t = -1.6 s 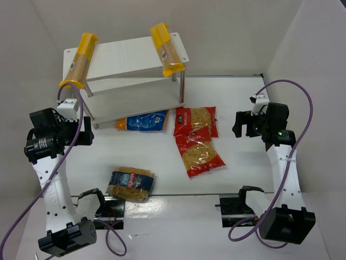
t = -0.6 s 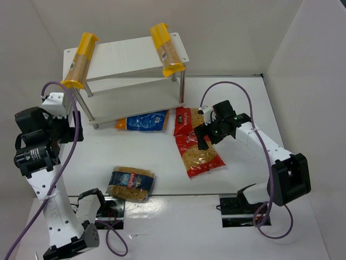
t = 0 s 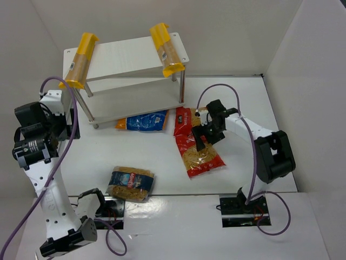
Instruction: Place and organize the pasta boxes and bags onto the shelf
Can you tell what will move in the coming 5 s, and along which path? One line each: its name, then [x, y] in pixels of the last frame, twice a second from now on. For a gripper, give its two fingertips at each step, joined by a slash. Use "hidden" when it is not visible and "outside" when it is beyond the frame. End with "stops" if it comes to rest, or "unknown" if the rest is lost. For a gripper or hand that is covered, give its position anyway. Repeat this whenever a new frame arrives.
red pasta bag: [199, 152] [196, 149] [192, 146] [187, 142] [176, 130] [154, 119] [145, 116] [132, 124] [129, 124] [126, 121] [125, 119]
robot's left gripper: [51, 129]/[76, 128] [48, 128]/[74, 127] [50, 127]/[75, 126] [67, 121]/[89, 126] [94, 118]/[109, 124] [111, 121]/[123, 126] [114, 120]/[125, 120] [118, 121]/[127, 121] [121, 121]/[127, 120] [123, 114]/[125, 114] [123, 114]/[125, 113]
robot's right gripper: [198, 150]/[211, 144] [199, 150]/[213, 145] [200, 149]/[201, 149] [191, 139]/[191, 138] [180, 127]/[181, 126] [155, 113]/[155, 112] [150, 111]/[150, 110] [136, 118]/[136, 117] [132, 119]/[132, 118] [132, 119]/[131, 113] [130, 122]/[131, 113]

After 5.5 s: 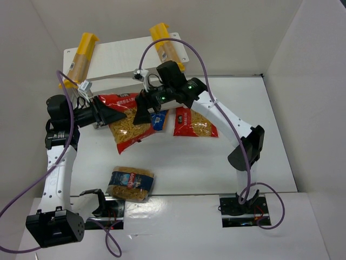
red pasta bag: [126, 121] [128, 124] [127, 124] [124, 124] [116, 127] [102, 132] [90, 136] [88, 135] [91, 127] [97, 121] [101, 115]
robot's left gripper: [125, 115]/[126, 115] [126, 118]/[127, 118] [125, 120]/[127, 120] [123, 117]/[124, 118] [116, 121]/[119, 122] [101, 125]/[104, 127] [88, 130]/[92, 132] [86, 122]/[90, 124] [93, 117]/[97, 119] [99, 114]/[101, 117] [101, 112]/[103, 115]
robot's right gripper: [134, 122]/[140, 110] [167, 109]/[177, 97] [189, 118]/[201, 107] [202, 120]/[216, 110] [206, 122]/[220, 113] [206, 124]/[220, 115] [208, 123]/[222, 115] [211, 122]/[225, 114] [213, 122]/[227, 114] [215, 120]/[230, 114] [216, 120]/[231, 114]

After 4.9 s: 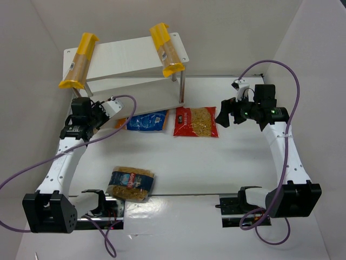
red pasta bag: [101, 116] [103, 110] [105, 105] [105, 102] [106, 103] [107, 104] [108, 102] [108, 100] [108, 99] [110, 100] [114, 103]
robot's left gripper: [101, 112]/[103, 115] [102, 107]/[104, 110] [104, 98]/[106, 101] [104, 95]/[106, 97] [103, 95]/[105, 98] [100, 89]/[107, 98] [101, 87]/[108, 96] [101, 84]/[108, 93] [100, 81]/[107, 91] [111, 79]/[119, 91] [137, 87]/[142, 101]
robot's right gripper: [216, 120]/[231, 114] [216, 120]/[231, 114] [216, 121]/[231, 114] [217, 121]/[232, 115] [216, 125]/[231, 119] [218, 126]/[233, 120] [220, 125]/[235, 120] stops

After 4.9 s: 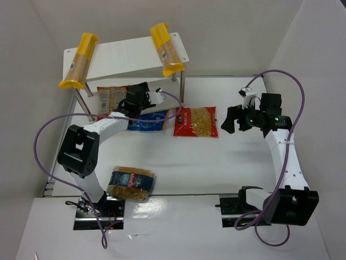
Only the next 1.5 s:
robot's left gripper: [133, 86]/[139, 99] [144, 98]/[150, 112] [127, 129]/[133, 145] [98, 137]/[114, 147]

